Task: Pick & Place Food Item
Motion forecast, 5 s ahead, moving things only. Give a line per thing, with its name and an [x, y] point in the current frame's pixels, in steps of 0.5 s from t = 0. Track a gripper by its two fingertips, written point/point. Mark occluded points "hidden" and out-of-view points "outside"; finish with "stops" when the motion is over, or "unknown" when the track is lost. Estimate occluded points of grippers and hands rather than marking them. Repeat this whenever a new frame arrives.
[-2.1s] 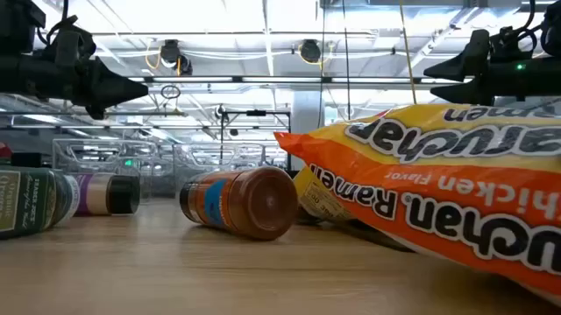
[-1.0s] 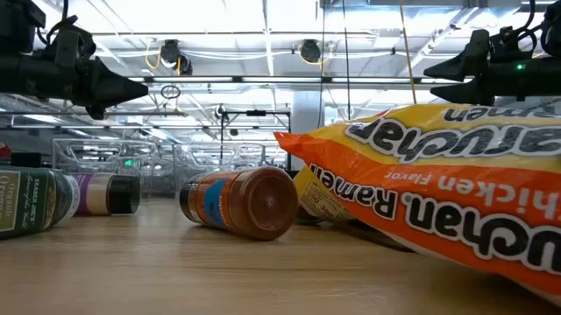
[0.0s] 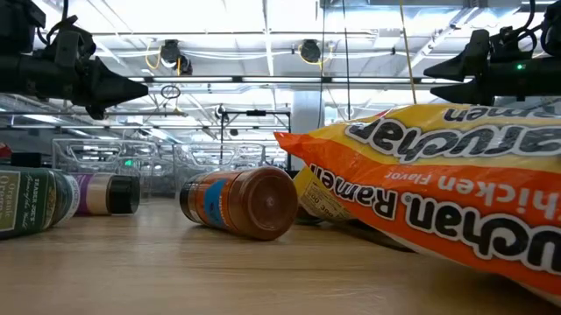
robot's left gripper: [149, 93]/[149, 91] [149, 93]/[149, 91] [149, 91]/[149, 90] [149, 85]/[149, 83] [150, 84]/[150, 82] [145, 65]/[145, 63] [153, 78]/[155, 72] [156, 59]/[155, 39] [157, 48]/[146, 24] [161, 52]/[149, 30] [167, 55]/[156, 32]
robot's right gripper: [422, 89]/[429, 104] [422, 89]/[429, 104] [422, 85]/[429, 102] [423, 84]/[428, 102] [423, 84]/[428, 102] [423, 84]/[428, 103] [429, 28]/[422, 53] [360, 2]/[351, 22] [304, 50]/[297, 56] [297, 94]/[288, 95] [313, 121]/[307, 121]

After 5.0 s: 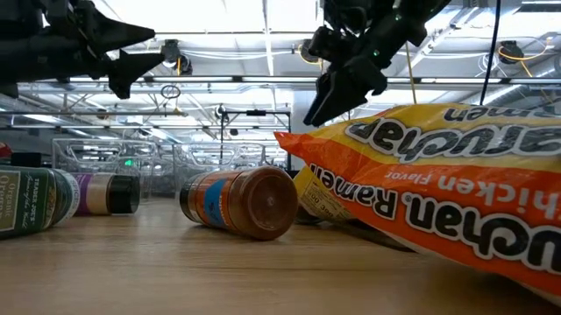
robot's left gripper: [167, 55]/[156, 32] [166, 43]/[161, 22] stops
robot's right gripper: [313, 121]/[307, 121] [298, 95]/[291, 97] [292, 118]/[288, 111] [311, 122]/[301, 122] [319, 122]/[309, 126] [329, 145]/[318, 147] [326, 151]/[315, 152] [324, 151]/[316, 151] [328, 151]/[319, 152] [329, 150]/[319, 152] [323, 136]/[313, 139]

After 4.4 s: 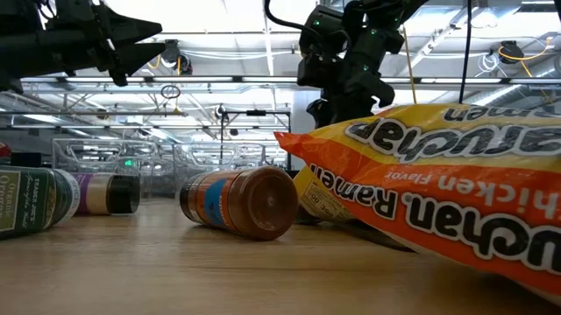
small white bottle: hidden hidden [317, 135] [314, 102] [323, 89] [349, 101] [354, 102] hidden hidden hidden hidden
robot's right gripper: [329, 150]/[319, 152] [326, 143]/[316, 145] [317, 112]/[309, 113] [315, 82]/[308, 81] [325, 73]/[323, 74] [346, 87]/[347, 88] [352, 89]/[354, 91] [354, 117]/[356, 118] [345, 137]/[346, 138] [340, 140]/[342, 141] [337, 151]/[339, 151]

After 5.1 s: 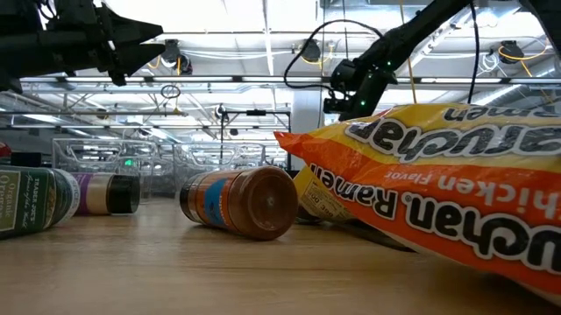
robot's right gripper: [337, 154]/[339, 153] [340, 159]/[342, 158] [340, 161]/[342, 160] [340, 163]/[342, 161] [337, 162]/[340, 161] [337, 162]/[340, 160] [337, 162]/[340, 160] [334, 161]/[338, 159] [334, 159]/[338, 156] [329, 130]/[335, 128] [304, 76]/[314, 81]

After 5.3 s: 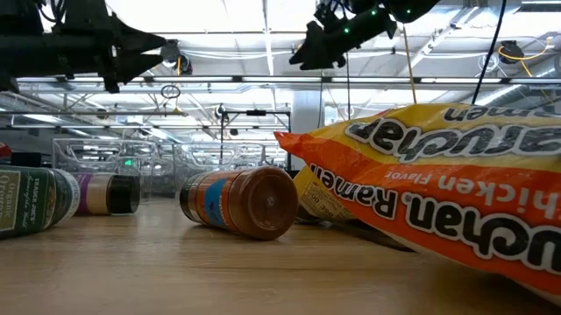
robot's left gripper: [166, 58]/[167, 41] [172, 66]/[165, 45] [167, 64]/[155, 39] [168, 48]/[157, 22] [166, 71]/[166, 51] [84, 137]/[80, 119] outside [6, 135]/outside outside outside outside
robot's right gripper: [292, 60]/[302, 66] [266, 2]/[263, 21] outside/[300, 19] [303, 72]/[303, 88] [311, 104]/[310, 114] [311, 95]/[308, 109] [311, 84]/[306, 100] stops

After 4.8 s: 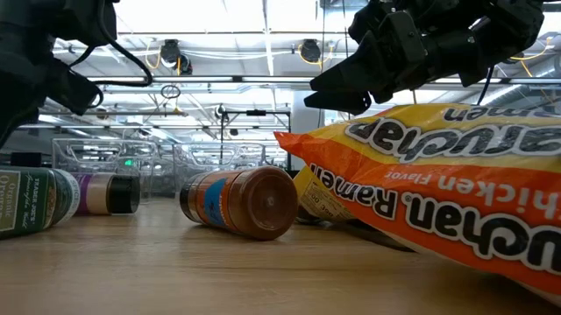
red ramen noodle packet: hidden hidden hidden [129, 112] [239, 126] [262, 116] [285, 105] [303, 96] stops
robot's left gripper: outside outside [15, 84]/[15, 83] [155, 67]/[155, 67] [266, 90]/[266, 90] [296, 66]/[296, 66] [301, 56]/[302, 56] [304, 52]/[304, 52] [304, 52]/[304, 52] [305, 50]/[305, 50] [305, 48]/[309, 43]
robot's right gripper: [311, 84]/[306, 101] [311, 84]/[306, 100] [309, 78]/[305, 95] [299, 45]/[299, 67] [302, 56]/[313, 71] [306, 70]/[321, 82] [306, 68]/[321, 80] [306, 64]/[315, 74] [309, 67]/[313, 71] stops

